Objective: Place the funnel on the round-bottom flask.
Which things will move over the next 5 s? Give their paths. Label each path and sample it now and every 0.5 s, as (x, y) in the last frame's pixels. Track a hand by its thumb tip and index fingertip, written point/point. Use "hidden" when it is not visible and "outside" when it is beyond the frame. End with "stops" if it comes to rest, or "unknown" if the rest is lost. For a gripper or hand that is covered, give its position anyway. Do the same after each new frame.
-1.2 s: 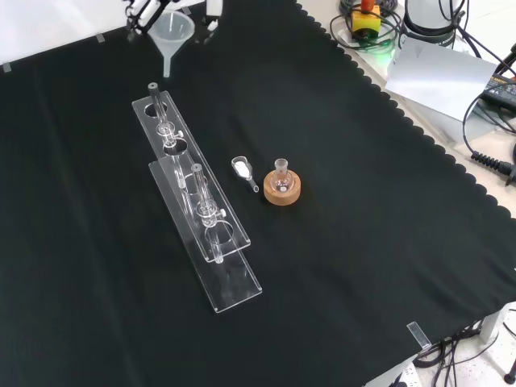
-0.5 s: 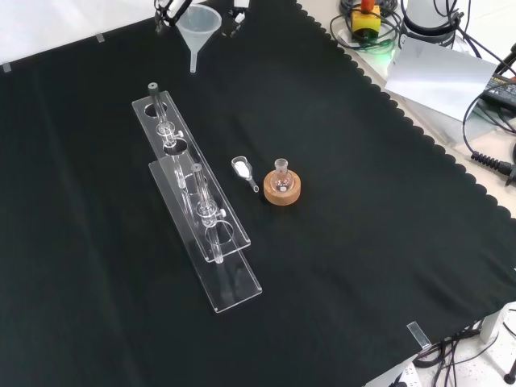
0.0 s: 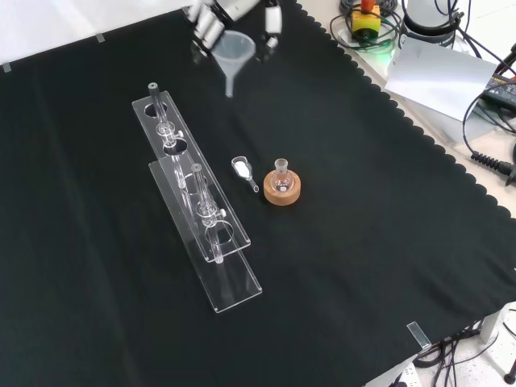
translucent plastic funnel: (232, 56) (258, 82) (268, 93) (272, 99) (285, 115) (291, 123) (290, 125) (288, 128) (286, 133) (280, 132) (281, 134)
white five-fingered robot hand: (259, 59)/(205, 59) (284, 84)/(231, 87) (293, 94)/(241, 101) (297, 100)/(246, 109) (311, 115)/(259, 127) (316, 123)/(264, 136) (315, 124)/(263, 138) (313, 127)/(261, 142) (311, 131)/(260, 147) (305, 128)/(254, 147) (305, 130)/(255, 149)

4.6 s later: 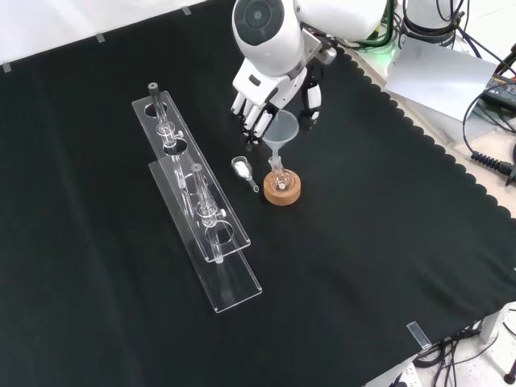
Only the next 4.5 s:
translucent plastic funnel: (279, 132) (281, 135) (283, 138) (285, 142) (286, 144) (286, 144) (286, 144) (285, 145) (282, 147) (280, 149)
white five-fingered robot hand: (303, 127)/(253, 147) (305, 130)/(255, 150) (307, 134)/(258, 153) (309, 137)/(260, 157) (310, 139)/(261, 160) (310, 139)/(261, 160) (310, 139)/(260, 160) (310, 139)/(258, 160) (306, 137)/(252, 159) (306, 132)/(251, 154)

